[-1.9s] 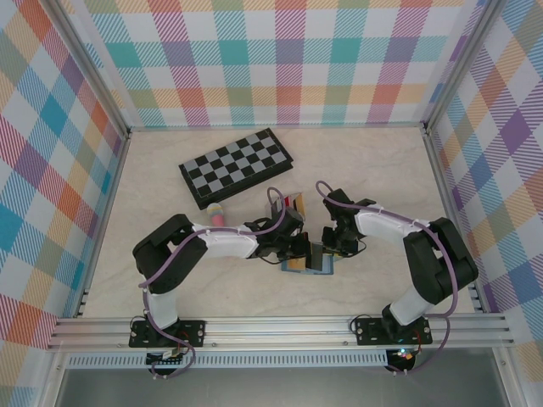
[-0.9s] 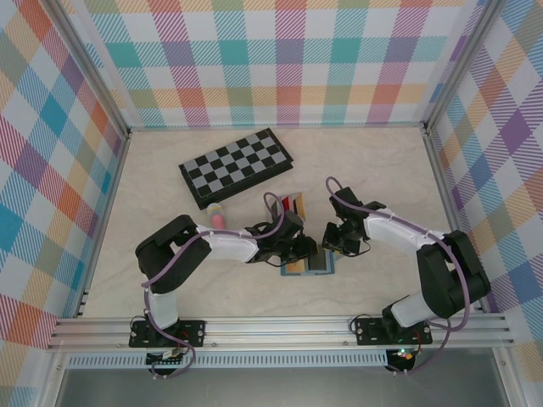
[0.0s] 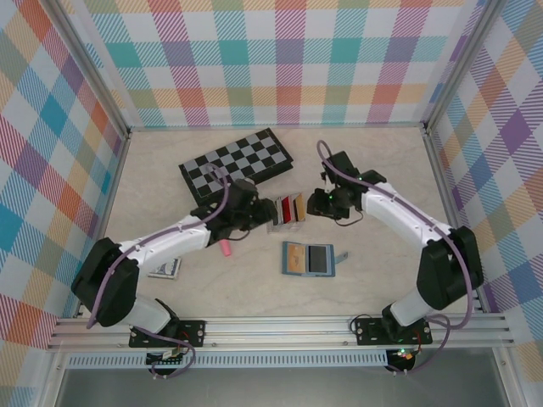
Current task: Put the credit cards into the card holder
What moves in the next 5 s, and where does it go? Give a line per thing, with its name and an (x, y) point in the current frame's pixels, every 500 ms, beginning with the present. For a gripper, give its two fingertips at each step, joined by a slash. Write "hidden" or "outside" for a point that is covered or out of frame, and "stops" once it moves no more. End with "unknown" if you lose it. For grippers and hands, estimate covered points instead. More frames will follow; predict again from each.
clear box of cards: (286, 213) (286, 213) (286, 213) (288, 213) (291, 212) (293, 211) (299, 210) stops
black credit card: (278, 212) (278, 212) (278, 212) (279, 212) (283, 212) (284, 212) (289, 208) (300, 197) (298, 192) stops
gold credit card: (298, 208) (298, 208) (298, 208) (300, 208) hidden hidden hidden (312, 203) stops
robot's left gripper: (264, 215)/(273, 210) (239, 216)/(249, 209) (224, 223)/(236, 215) (216, 226)/(228, 215) (216, 226)/(228, 216) (215, 228)/(228, 217) (219, 227)/(231, 217) (254, 208)/(265, 195) (289, 191)/(293, 185) stops
robot's right gripper: (310, 211)/(320, 213) (275, 208)/(287, 206) (273, 211)/(285, 207) (278, 211)/(289, 206) (284, 209)/(287, 208) (284, 208)/(286, 207) (286, 206)/(287, 206) (308, 196)/(308, 196) (306, 189)/(307, 190) stops

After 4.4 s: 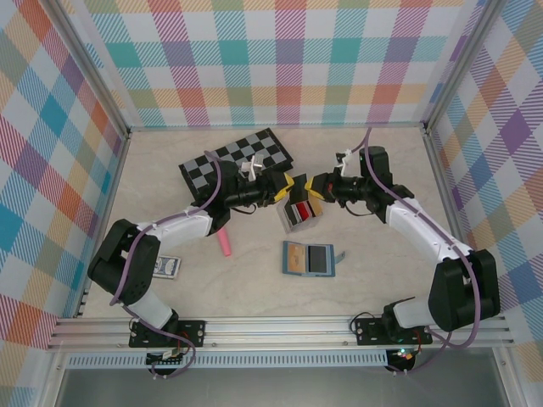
black credit card: (299, 189) (300, 188) (301, 188) (301, 188) (302, 191) (329, 250) (331, 255) (330, 255) (332, 255) (334, 255) (330, 251)
robot's left gripper: (292, 187)/(294, 182) (289, 190)/(294, 182) (294, 190)/(298, 184) (297, 186)/(297, 186) (295, 192)/(298, 187) (279, 248)/(292, 243) (282, 259)/(290, 256) (283, 260)/(287, 259) stops
robot's right gripper: (306, 187)/(306, 187) (308, 188)/(308, 188) (307, 185)/(308, 185) (306, 187)/(308, 189) (307, 189)/(307, 190) (332, 247)/(332, 247) (334, 253)/(334, 253) (332, 254)/(332, 255) (331, 251)/(332, 251) (336, 254)/(336, 254) (329, 250)/(330, 250)

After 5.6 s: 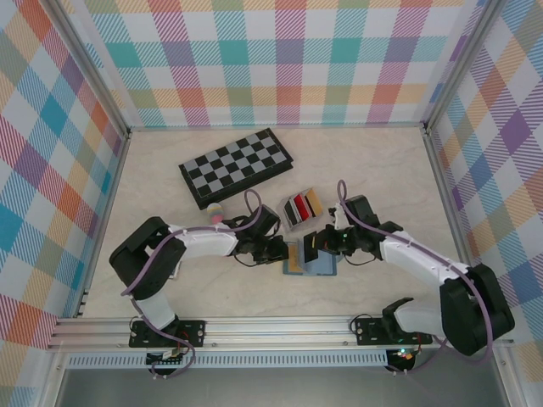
black credit card: (311, 247) (311, 251) (311, 253) (311, 255) (311, 256) (311, 257) (311, 257) (311, 255) (311, 255) (307, 256) (302, 257)
robot's right gripper: (313, 245)/(314, 245) (314, 248)/(314, 248) (312, 254)/(313, 254) (313, 256)/(314, 256) (314, 253)/(314, 253) (312, 253)/(312, 253) (313, 255)/(313, 255) (316, 250)/(316, 250) (313, 254)/(314, 254) (311, 255)/(311, 256) (308, 255)/(312, 257)

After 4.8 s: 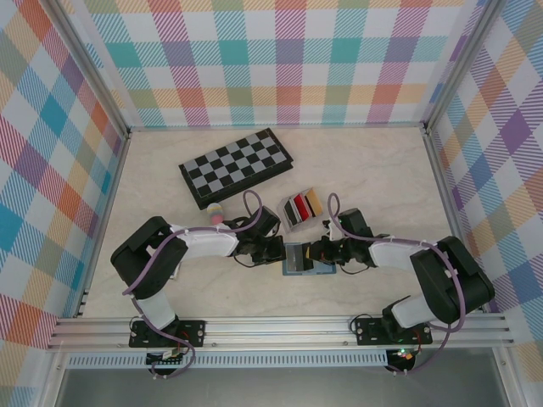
robot's left gripper: (283, 259)/(284, 258) (284, 258)/(284, 258) (284, 258)/(284, 258) (281, 257)/(284, 256) (269, 221)/(281, 215) (276, 214)/(286, 207) stops
robot's right gripper: (306, 256)/(308, 256) (311, 257)/(314, 258) (302, 257)/(305, 258) (311, 241)/(319, 243) (320, 203)/(334, 204) (311, 200)/(327, 199) (308, 199)/(323, 196) (313, 203)/(326, 200) (315, 202)/(327, 199) stops

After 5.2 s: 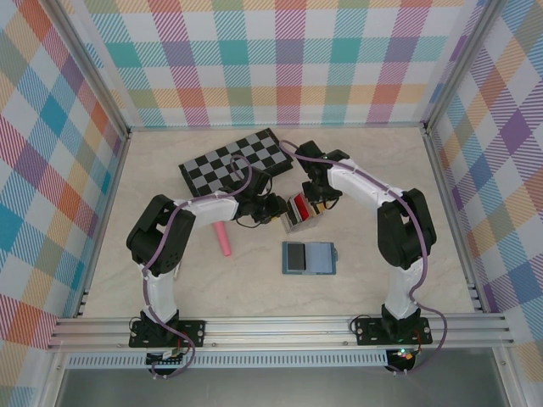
robot's right gripper: (317, 199)/(326, 197) (318, 198)/(326, 196) (319, 197)/(326, 195) (321, 195)/(327, 194) (317, 195)/(327, 193) (313, 202)/(326, 199) (318, 199)/(326, 197) (317, 198)/(323, 197) (318, 196)/(330, 194) (312, 200)/(320, 199) (307, 200)/(313, 200)

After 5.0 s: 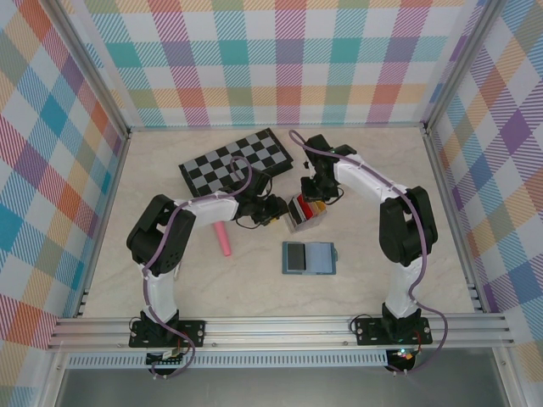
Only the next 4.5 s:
gold credit card: (315, 203) (315, 203) (312, 196) (311, 181) (296, 178) (299, 172) (300, 171) (300, 171) (303, 170) (305, 169)
robot's left gripper: (278, 217)/(286, 212) (279, 216)/(287, 211) (278, 210)/(286, 206) (278, 194)/(289, 182) (295, 174)/(299, 164) (297, 168)/(297, 167) stops
robot's right gripper: (307, 200)/(313, 200) (308, 202)/(312, 201) (312, 194)/(312, 194) (313, 181)/(313, 182) (300, 175)/(300, 176) (301, 172)/(304, 175) (299, 172)/(301, 175) (303, 170)/(306, 173) (306, 169)/(308, 171) (309, 168)/(310, 170)

